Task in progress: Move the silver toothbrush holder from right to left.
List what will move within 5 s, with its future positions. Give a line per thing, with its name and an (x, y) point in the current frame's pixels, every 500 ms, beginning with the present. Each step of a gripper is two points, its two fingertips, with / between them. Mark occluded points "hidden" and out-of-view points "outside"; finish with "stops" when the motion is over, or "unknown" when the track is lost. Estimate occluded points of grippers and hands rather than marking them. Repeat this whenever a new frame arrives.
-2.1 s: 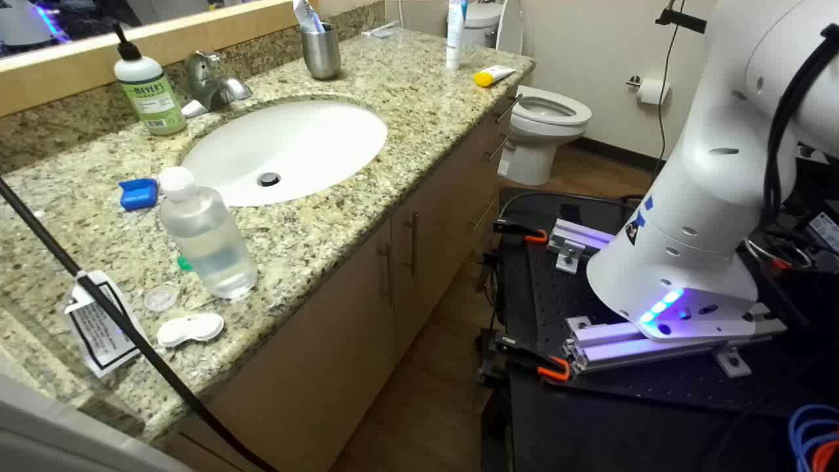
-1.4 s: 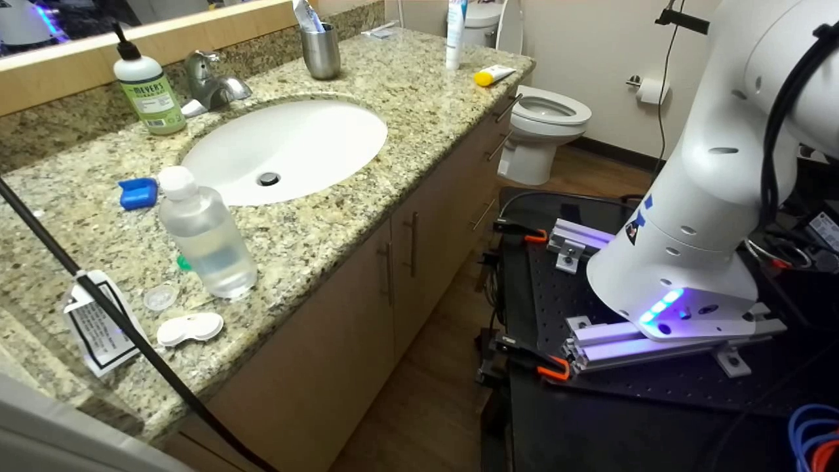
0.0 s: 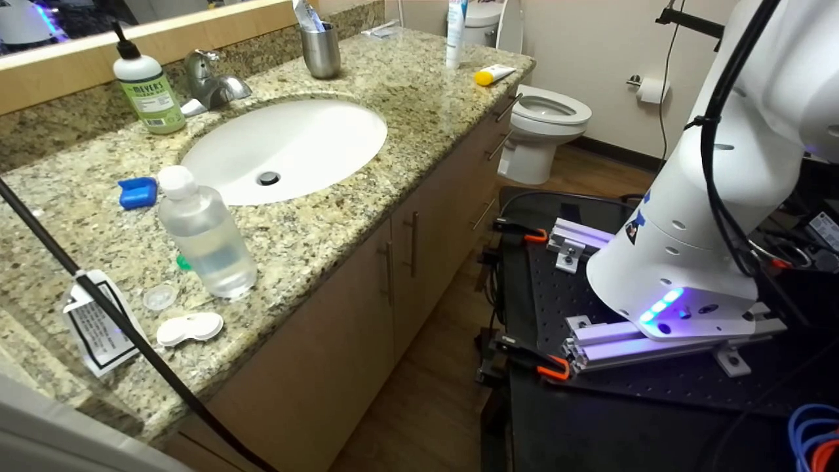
silver toothbrush holder cup: (321, 51) (321, 51) (321, 51) (321, 51) (324, 49) (333, 44) (325, 45) (280, 43) (255, 21) (231, 2) (223, 20)
black robot gripper: outside outside outside (317, 24)/(358, 27) (325, 31)/(365, 34) (341, 36)/(375, 38) (340, 42)/(353, 44) (296, 39)/(303, 41) outside outside outside

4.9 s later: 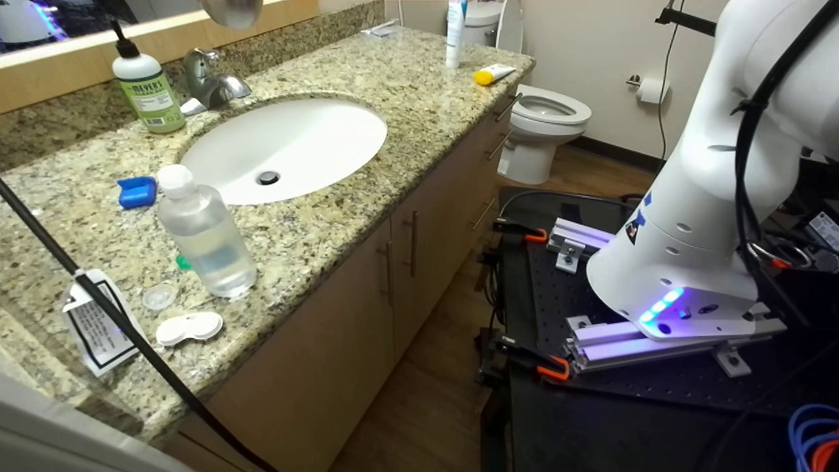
silver toothbrush holder cup: (232, 4) (192, 61) (88, 96) (64, 131) (6, 108) (23, 109) (70, 109) (118, 110) (118, 96) (116, 101) (96, 119)
black robot gripper: outside (211, 39)/(223, 39) (117, 75)/(132, 73) (93, 115)/(107, 114) (21, 91)/(34, 89) (44, 93)/(57, 92) (89, 98)/(101, 97) (134, 103)/(145, 101) (134, 91)/(144, 91) (133, 94)/(144, 94) (116, 112)/(127, 112)

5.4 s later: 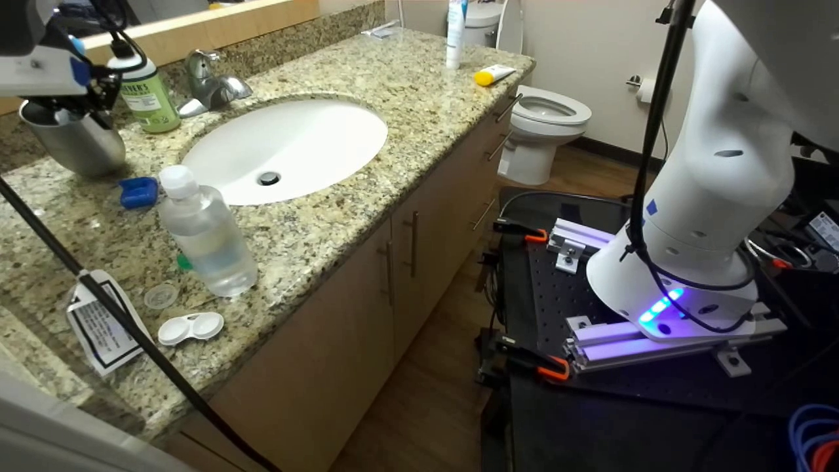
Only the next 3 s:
silver toothbrush holder cup: (76, 136) (90, 134) (89, 132) (91, 126) (105, 121) (111, 130) (105, 134)
black robot gripper: (98, 128)/(110, 128) (109, 126)/(121, 127) (107, 125)/(118, 126) (108, 120)/(119, 121) (120, 116)/(131, 117) (125, 123)/(135, 123) (121, 123)/(131, 123)

